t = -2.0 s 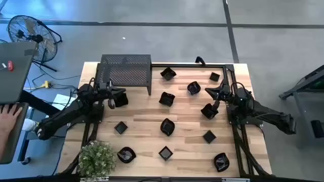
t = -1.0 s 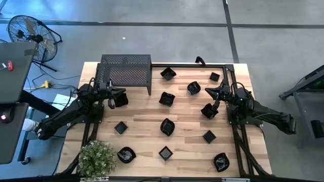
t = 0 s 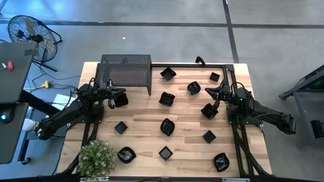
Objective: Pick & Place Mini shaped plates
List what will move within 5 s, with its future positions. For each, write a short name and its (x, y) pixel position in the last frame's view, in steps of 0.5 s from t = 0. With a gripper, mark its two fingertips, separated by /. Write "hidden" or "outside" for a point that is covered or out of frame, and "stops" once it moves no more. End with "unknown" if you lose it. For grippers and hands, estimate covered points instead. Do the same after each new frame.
robot's left gripper: (127, 91)/(127, 91) (124, 87)/(124, 87) (125, 84)/(125, 84) (132, 87)/(132, 87) (120, 114)/(120, 114) (116, 121)/(118, 122) (116, 120)/(119, 122) (118, 123)/(120, 124) (119, 125)/(119, 125) (117, 122)/(120, 123) (117, 125)/(117, 125)

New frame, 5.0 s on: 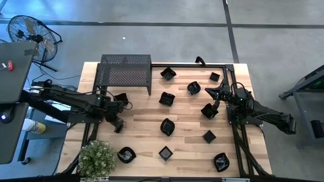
small black square plate: (119, 127) (121, 129) (121, 130) (122, 131) (125, 128) (136, 107) (139, 71) (139, 60) stops
robot's left gripper: (117, 125)/(117, 125) (116, 127)/(118, 128) (117, 125)/(119, 126) (118, 127)/(118, 127) (123, 126)/(123, 126) (133, 103)/(133, 103) (134, 63)/(134, 63) (137, 56)/(137, 56) (135, 57)/(136, 57) (137, 50)/(137, 50) (156, 74)/(156, 74)

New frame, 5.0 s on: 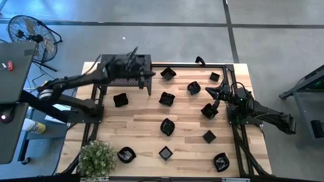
black rounded mini dish: (194, 88) (194, 88) (194, 88) (194, 88) (192, 88) (188, 88) (187, 88) (186, 88) (182, 81) (173, 72) (167, 71)
robot's left gripper: (156, 74)/(156, 74) (143, 78)/(143, 78) (143, 80)/(143, 80) (143, 81)/(143, 81) (143, 81)/(143, 81) (144, 82)/(144, 82) (146, 83)/(147, 85) (146, 83)/(147, 85) (146, 83)/(147, 84) (154, 76)/(156, 78) (158, 72)/(159, 74)
robot's right gripper: (205, 89)/(205, 88) (211, 81)/(211, 81) (206, 79)/(206, 79) (200, 88)/(202, 89) (196, 89)/(198, 90) (192, 84)/(192, 84) (195, 85)/(197, 85) (191, 89)/(192, 89) (188, 79)/(188, 79) (178, 67)/(179, 67) (173, 68)/(173, 68)

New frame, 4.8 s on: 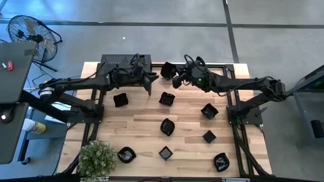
black rounded mini dish: (169, 70) (165, 72) (155, 71) (138, 71) (132, 73) (136, 73) (138, 72) stops
robot's left gripper: (157, 73)/(159, 76) (158, 72)/(159, 74) (155, 71)/(155, 71) (125, 67)/(125, 67) (130, 66)/(130, 66) (136, 68)/(136, 68) (138, 67)/(137, 67) (138, 65)/(138, 67) (136, 77)/(136, 77) (142, 74)/(142, 74) (144, 81)/(144, 81)
robot's right gripper: (174, 67)/(174, 67) (172, 68)/(172, 68) (170, 70)/(172, 68) (173, 70)/(175, 68) (172, 71)/(173, 70) (172, 71)/(173, 70) (172, 71)/(173, 70) (172, 71)/(173, 70) (178, 74)/(178, 74) (196, 95)/(197, 95) (205, 105)/(204, 101)

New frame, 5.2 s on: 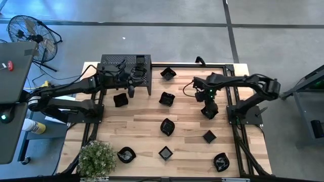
black flared square mini dish: (210, 111) (205, 111) (197, 107) (178, 92) (163, 79) (161, 80) (162, 87) (158, 85) (158, 85) (159, 85) (161, 83)
robot's left gripper: (144, 81)/(144, 81) (144, 81)/(144, 81) (144, 80)/(144, 80) (151, 77)/(153, 80) (155, 74)/(158, 78) (154, 72)/(154, 73) (154, 75)/(154, 76) (154, 78)/(154, 78) (153, 81)/(153, 81) stops
robot's right gripper: (206, 106)/(205, 102) (205, 106)/(205, 106) (201, 101)/(201, 101) (183, 79)/(183, 79) (170, 75)/(170, 75) (169, 74)/(169, 74) (167, 75)/(167, 74) (170, 82)/(170, 82) (174, 96)/(175, 95) (165, 84)/(168, 83) (165, 86)/(167, 86)

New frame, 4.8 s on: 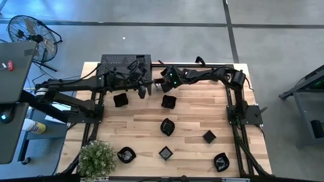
black flared square mini dish: (160, 84) (163, 83) (165, 82) (164, 76) (161, 75) (147, 65) (129, 55) (122, 56) (121, 59) stops
robot's left gripper: (153, 82)/(153, 82) (153, 82)/(153, 82) (150, 79)/(151, 80) (155, 73)/(158, 76) (156, 73)/(157, 73) (143, 65)/(143, 65) (121, 54)/(121, 54) (120, 61)/(120, 61) (116, 65)/(116, 65) (111, 66)/(115, 64) (117, 61)/(117, 61)
robot's right gripper: (165, 86)/(167, 86) (166, 86)/(166, 86) (173, 80)/(173, 80) (171, 70)/(171, 70) (168, 69)/(168, 69) (168, 68)/(170, 65) (167, 70)/(168, 67) (166, 71)/(167, 69) (165, 71)/(166, 69) (165, 71)/(166, 69) (173, 72)/(173, 72)

